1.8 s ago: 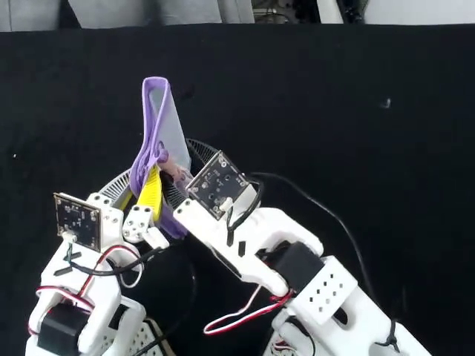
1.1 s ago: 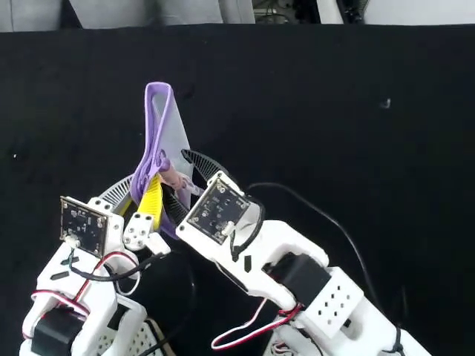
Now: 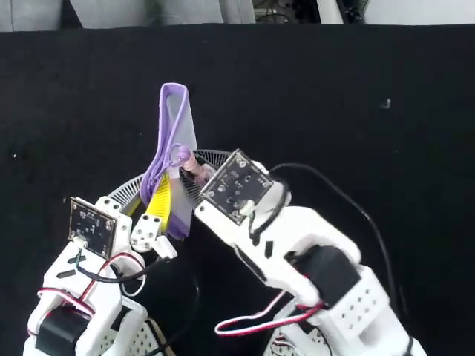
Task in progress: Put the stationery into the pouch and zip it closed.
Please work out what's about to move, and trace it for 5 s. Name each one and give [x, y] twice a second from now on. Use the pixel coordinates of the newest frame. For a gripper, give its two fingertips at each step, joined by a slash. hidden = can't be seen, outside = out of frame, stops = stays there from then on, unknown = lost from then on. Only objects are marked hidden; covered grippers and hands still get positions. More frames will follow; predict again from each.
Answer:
purple mesh zipper pouch: [172, 162] [180, 162] [188, 157] [189, 152] [183, 148] [180, 151] [179, 152] stops
left gripper: [157, 171]/[166, 173] [167, 172]/[176, 174] [177, 176]/[204, 193] [174, 165]/[210, 182] [165, 156]/[188, 161] [163, 161]/[180, 161] [161, 165]/[179, 165] [163, 163]/[178, 166] [166, 160]/[177, 165] stops
right gripper: [180, 163]/[191, 151] [182, 157]/[191, 142] [182, 156]/[194, 142] [183, 155]/[194, 141] [183, 155]/[194, 141] [194, 143]/[205, 128] [199, 119]/[210, 105] [205, 104]/[214, 92] [212, 93]/[219, 83] [223, 73]/[230, 65] [234, 52]/[241, 45]

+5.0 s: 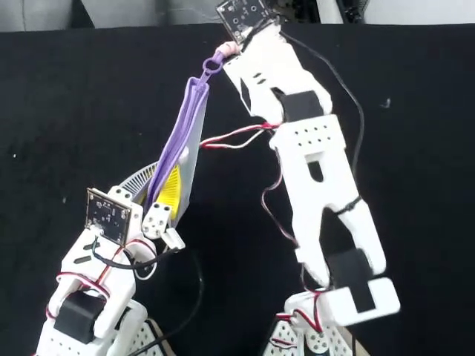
purple mesh zipper pouch: [179, 154] [179, 154] [177, 154] [170, 156] [164, 158] [157, 160] [144, 141] [139, 133] stops
teal and white glue stick: hidden hidden [188, 151] [185, 151] [182, 151] [179, 151] [161, 126] [163, 116] [167, 116] [164, 116] [162, 116]
left gripper: [166, 160]/[177, 164] [166, 159]/[178, 163] [163, 162]/[175, 165] [141, 155]/[166, 158] [120, 149]/[157, 151] [99, 142]/[148, 145] [79, 141]/[129, 138] [74, 142]/[124, 136] [81, 153]/[121, 149] [88, 172]/[114, 169] [96, 190]/[107, 189]
right gripper: [234, 52]/[241, 45] [235, 48]/[243, 42] [301, 39]/[311, 34] [297, 44]/[314, 36] [294, 48]/[317, 38] [291, 52]/[321, 39] [289, 73]/[317, 54] [291, 82]/[318, 59] [295, 99]/[318, 81] [298, 127]/[316, 116] [302, 156]/[313, 152]

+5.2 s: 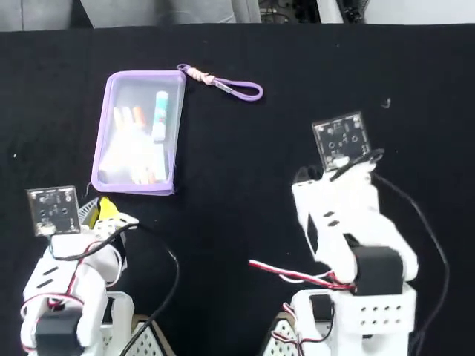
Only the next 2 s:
left gripper: [99, 197]/[105, 197] [102, 204]/[107, 203] [105, 210]/[110, 210] stops
right gripper: [303, 168]/[312, 166] [298, 190]/[307, 188] [294, 212]/[301, 210] [293, 223]/[300, 221] [294, 224]/[301, 222]

